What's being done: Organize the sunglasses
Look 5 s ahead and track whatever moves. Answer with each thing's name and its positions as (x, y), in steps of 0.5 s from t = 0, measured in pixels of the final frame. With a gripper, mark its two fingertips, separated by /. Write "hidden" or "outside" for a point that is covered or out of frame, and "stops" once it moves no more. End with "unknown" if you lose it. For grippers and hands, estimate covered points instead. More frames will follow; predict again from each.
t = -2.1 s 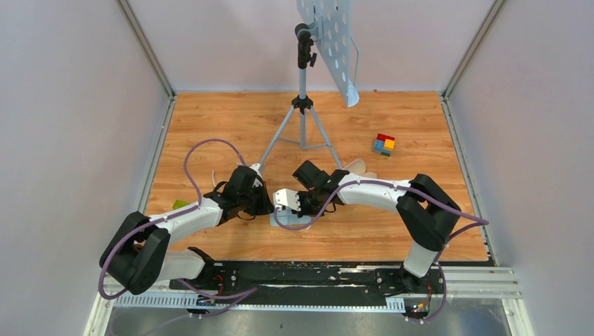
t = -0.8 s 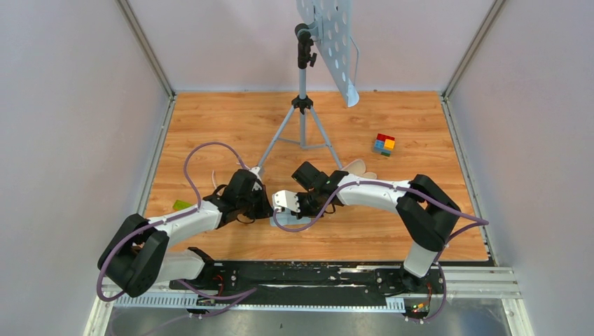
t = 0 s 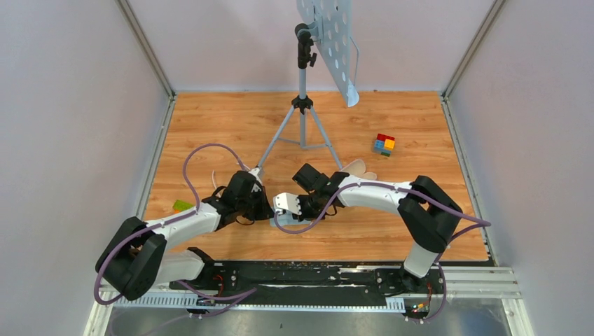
pink glasses case: (358, 177) (358, 177) (358, 177) (358, 177) (358, 177) (358, 177) (358, 177) (358, 178) (356, 181) (351, 186) (337, 185)
robot's left gripper: (275, 215)/(275, 215) (268, 206)/(277, 205) (265, 203)/(276, 203) (264, 204)/(274, 204) (269, 204)/(275, 204) (270, 205)/(274, 205) (266, 207)/(274, 207) (262, 203)/(275, 203) stops
robot's right gripper: (308, 220)/(307, 218) (306, 210)/(306, 207) (315, 202)/(315, 197) (318, 201)/(318, 196) (321, 203)/(321, 198) (321, 204)/(321, 199) (326, 201)/(326, 196) (353, 195)/(351, 188) (357, 200)/(355, 197) (347, 201)/(347, 201) (327, 200)/(327, 200)

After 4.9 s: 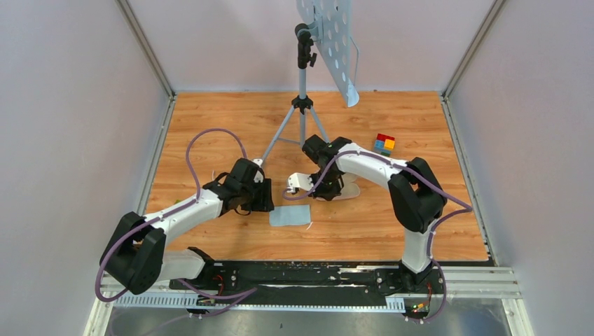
robot's right gripper: (328, 200)/(328, 200) (323, 198)/(322, 195) (320, 194)/(320, 190) (322, 201)/(322, 198) (317, 203)/(316, 200) (310, 209)/(309, 205) stops

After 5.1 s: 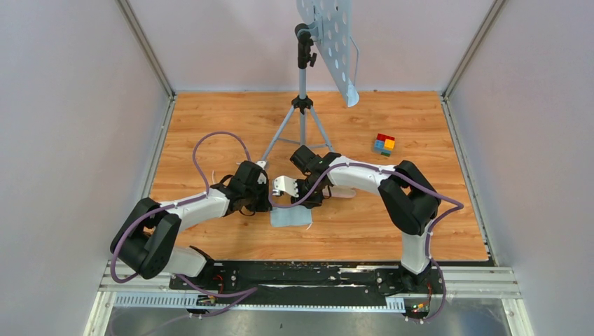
light blue cloth: (291, 216) (298, 213) (305, 209) (316, 202) (327, 195) (331, 193) stops
robot's left gripper: (272, 208)/(272, 208) (272, 208)/(272, 208) (279, 205)/(279, 205) (301, 193)/(301, 193) (313, 181)/(313, 181) stops
robot's right gripper: (308, 208)/(307, 203) (308, 205)/(308, 205) (313, 204)/(313, 204) (331, 192)/(331, 192) (346, 187)/(346, 187) stops

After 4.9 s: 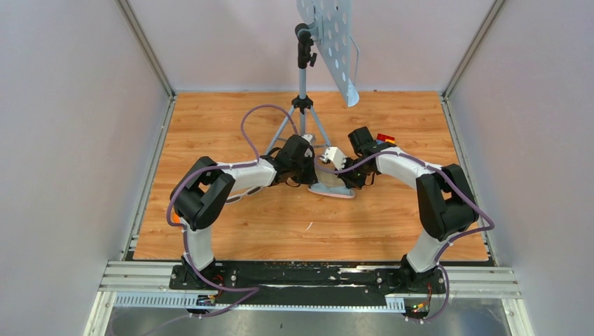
robot's left gripper: (317, 181)/(317, 181) (316, 180)/(318, 181) (312, 181)/(319, 181) (307, 176)/(316, 176) (288, 186)/(297, 186) (278, 194)/(288, 195) (278, 195)/(288, 196) (278, 196)/(287, 197) (276, 197)/(286, 197) (254, 182)/(271, 183) (234, 184)/(250, 189)
robot's right gripper: (347, 187)/(347, 187) (347, 188)/(348, 187) (347, 186)/(348, 183) (346, 184)/(347, 182) (333, 177)/(333, 177) (322, 190)/(322, 190) (322, 196)/(322, 196) (321, 192)/(321, 192) (317, 192)/(317, 192) (321, 177)/(321, 176) (337, 185)/(338, 180)

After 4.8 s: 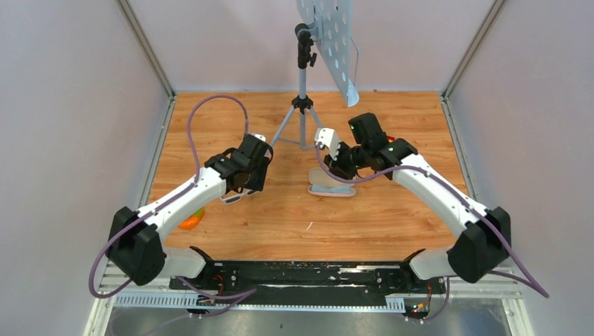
white sunglasses: (238, 190) (238, 190) (246, 194) (277, 207) (307, 211) (326, 205) (325, 194) (324, 190) (324, 186) stops
robot's left gripper: (239, 179)/(257, 182) (234, 190)/(245, 195) (245, 198)/(245, 198) (285, 211)/(285, 211) (310, 224)/(310, 224) (325, 213)/(325, 213) (324, 199)/(324, 199) (324, 195)/(324, 196) (312, 192)/(312, 192) (325, 187)/(325, 187) (324, 190)/(324, 190)
robot's right gripper: (328, 174)/(329, 170) (344, 195)/(345, 190) (346, 196)/(347, 192) (354, 198)/(355, 194) (342, 172)/(342, 172) (322, 166)/(323, 165) (324, 188)/(324, 186) (326, 188)/(326, 186) (335, 189)/(336, 188) (327, 188)/(330, 185) (325, 184)/(326, 180)

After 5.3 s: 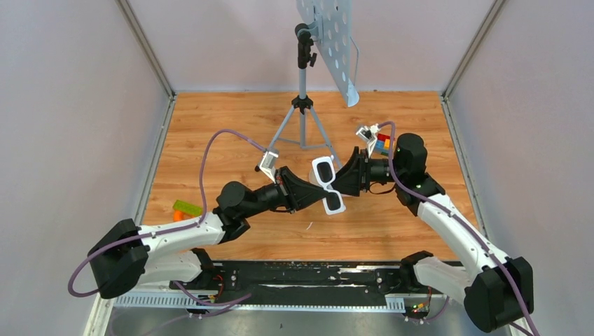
white sunglasses: (329, 186) (331, 190) (316, 224) (322, 235) (322, 239) (322, 239) (325, 236) (327, 212) (329, 177) stops
robot's left gripper: (328, 191)/(328, 191) (330, 196)/(330, 196) (314, 229)/(314, 229) (321, 238)/(321, 238) (321, 241)/(321, 241) (321, 241)/(321, 241) (315, 235)/(319, 243) (285, 204)/(293, 215) (281, 214)/(291, 219) stops
robot's right gripper: (327, 188)/(327, 182) (334, 194)/(337, 185) (358, 196)/(359, 177) (352, 222)/(334, 209) (345, 228)/(325, 217) (338, 229)/(326, 221) (341, 230)/(329, 220) (346, 204)/(341, 190) (341, 182)/(341, 172) (340, 187)/(340, 178) (342, 187)/(342, 178)

